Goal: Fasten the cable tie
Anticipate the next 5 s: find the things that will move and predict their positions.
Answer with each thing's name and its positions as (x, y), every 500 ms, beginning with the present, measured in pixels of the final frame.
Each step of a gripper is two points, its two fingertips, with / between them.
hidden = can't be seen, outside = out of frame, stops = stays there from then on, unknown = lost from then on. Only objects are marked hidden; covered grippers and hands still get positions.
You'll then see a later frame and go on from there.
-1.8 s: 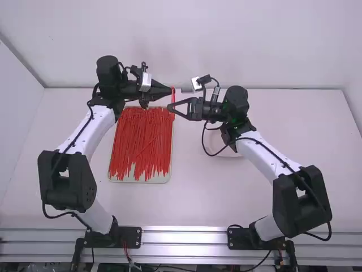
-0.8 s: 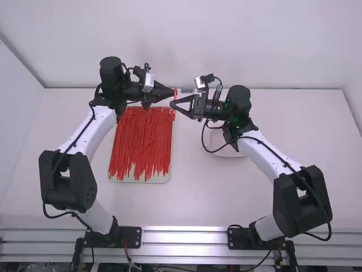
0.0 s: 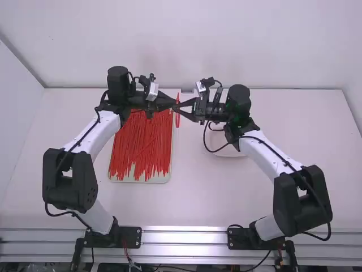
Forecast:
red cable tie: (178, 110) (178, 110) (180, 109) (181, 108) (184, 112) (187, 118) (185, 117) (185, 117) (185, 118) (185, 120) (184, 122)
robot's left gripper: (180, 103)/(180, 103) (180, 103)/(180, 103) (182, 103)/(182, 103) (184, 101)/(184, 101) (184, 104)/(184, 104) (190, 110)/(190, 110) (188, 109)/(188, 109) (188, 109)/(188, 109) (187, 111)/(187, 111) (187, 113)/(187, 113) (187, 116)/(187, 116)
robot's right gripper: (174, 108)/(174, 108) (175, 107)/(175, 107) (177, 105)/(177, 105) (183, 99)/(184, 104) (184, 94)/(186, 107) (184, 98)/(185, 104) (184, 101)/(184, 102) (184, 101)/(184, 101) (183, 102)/(183, 102) (183, 103)/(183, 103) (182, 105)/(182, 105)

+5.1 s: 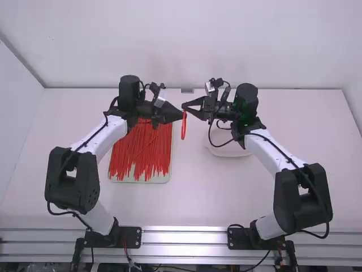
red cable tie: (184, 123) (183, 124) (185, 123) (186, 122) (186, 121) (184, 109) (180, 96) (184, 93) (189, 94) (193, 92) (200, 91)
robot's left gripper: (187, 117)/(187, 117) (186, 123)/(186, 123) (185, 128)/(185, 128) (185, 130)/(185, 130) (184, 139)/(184, 139) (184, 134)/(184, 134) (179, 117)/(179, 117) (183, 113)/(183, 113) (187, 115)/(187, 115) (187, 114)/(187, 115) (185, 111)/(188, 118)
robot's right gripper: (182, 105)/(182, 105) (182, 103)/(182, 103) (184, 102)/(184, 102) (188, 98)/(188, 98) (189, 98)/(189, 98) (192, 93)/(192, 96) (191, 95)/(192, 103) (190, 98)/(190, 105) (184, 102)/(184, 104) (183, 104)/(183, 104) (197, 101)/(197, 101)

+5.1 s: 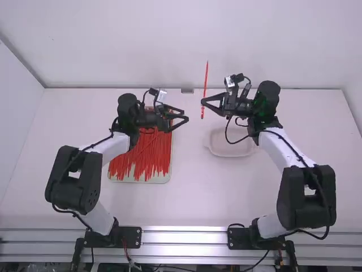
red cable tie: (205, 91) (216, 104) (226, 118) (231, 122) (234, 130) (227, 136) (230, 139) stops
robot's left gripper: (184, 112)/(188, 119) (174, 118)/(180, 120) (172, 124)/(179, 124) (170, 125)/(179, 125) (169, 126)/(178, 125) (169, 127)/(178, 126) (163, 127)/(172, 125) (149, 125)/(162, 123) (141, 120)/(156, 122) (130, 136)/(141, 139) (121, 158)/(124, 158)
robot's right gripper: (201, 101)/(201, 101) (211, 112)/(211, 112) (219, 124)/(219, 124) (225, 129)/(225, 129) (228, 136)/(228, 136) (224, 134)/(234, 137) (220, 139)/(239, 147) (218, 134)/(238, 142) (238, 129)/(256, 135) (251, 133)/(264, 134) (253, 154)/(257, 154)

